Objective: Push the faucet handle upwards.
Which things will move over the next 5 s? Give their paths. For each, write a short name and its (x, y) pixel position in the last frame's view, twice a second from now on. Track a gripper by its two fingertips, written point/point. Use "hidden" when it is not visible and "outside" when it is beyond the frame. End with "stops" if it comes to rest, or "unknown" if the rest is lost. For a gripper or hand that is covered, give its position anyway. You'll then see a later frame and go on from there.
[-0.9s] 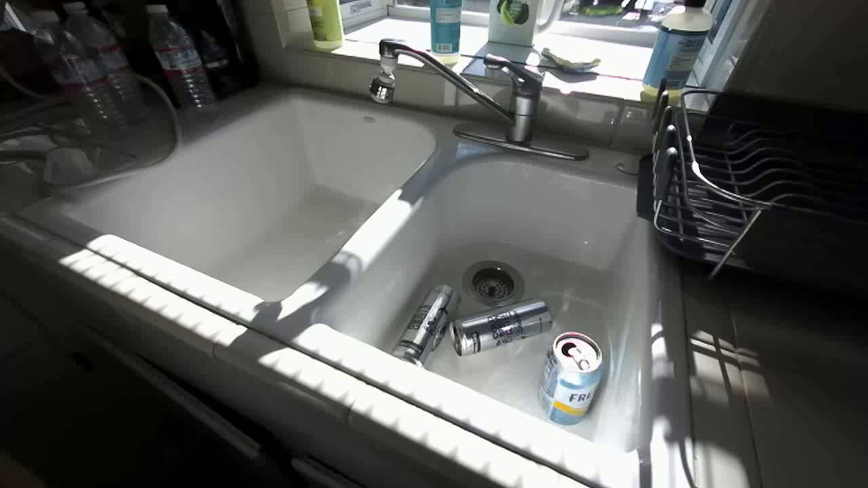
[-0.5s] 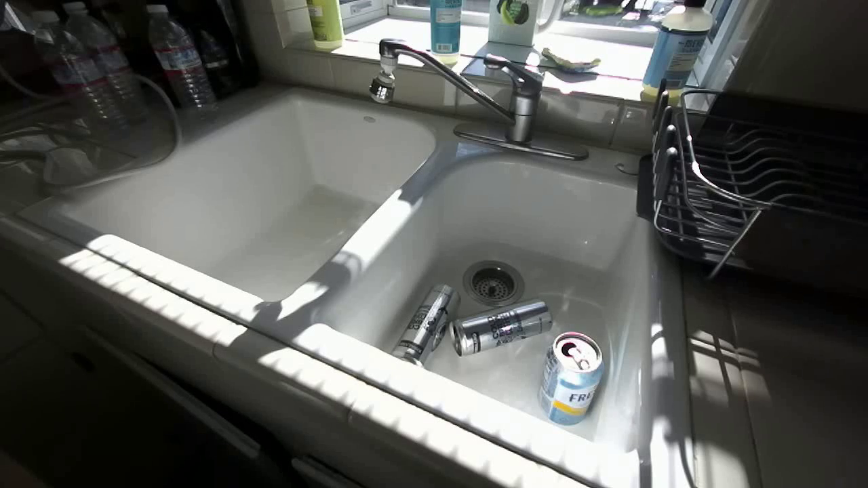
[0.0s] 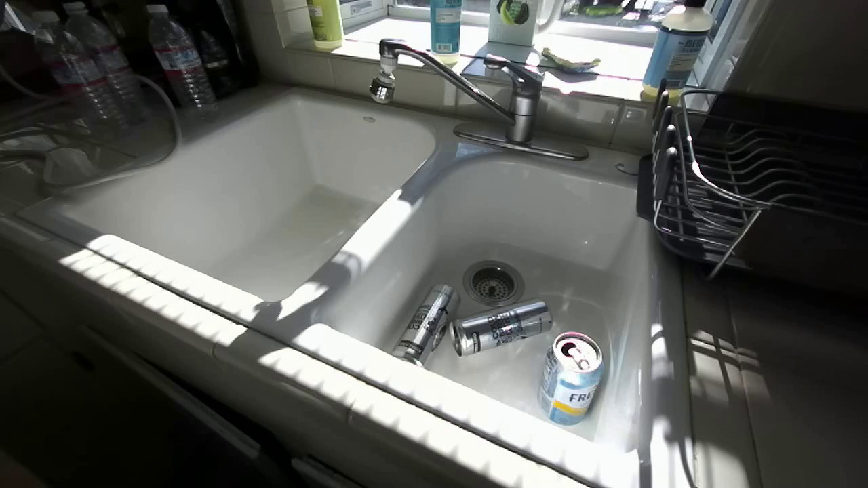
gripper: outside outside (486, 67)/(444, 17) (500, 77)/(467, 19) (511, 84)/(487, 22) (507, 84)/(491, 20) (502, 78)/(493, 13) (503, 62)/outside (503, 59)/outside (505, 52)/outside (506, 50)/outside

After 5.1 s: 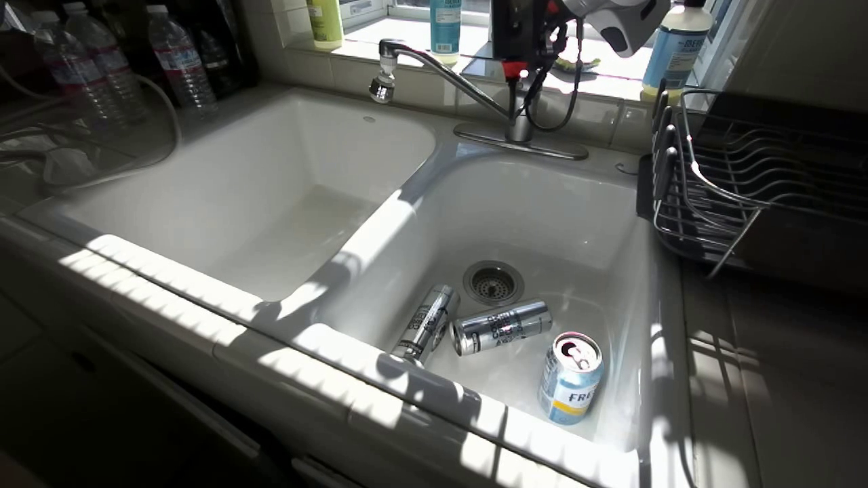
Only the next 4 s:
gripper: (506, 50)/outside (506, 47)/outside (506, 44)/outside (508, 35)/outside (505, 39)/outside (498, 37)/outside (479, 39)/outside (421, 32)/outside (395, 43)/outside

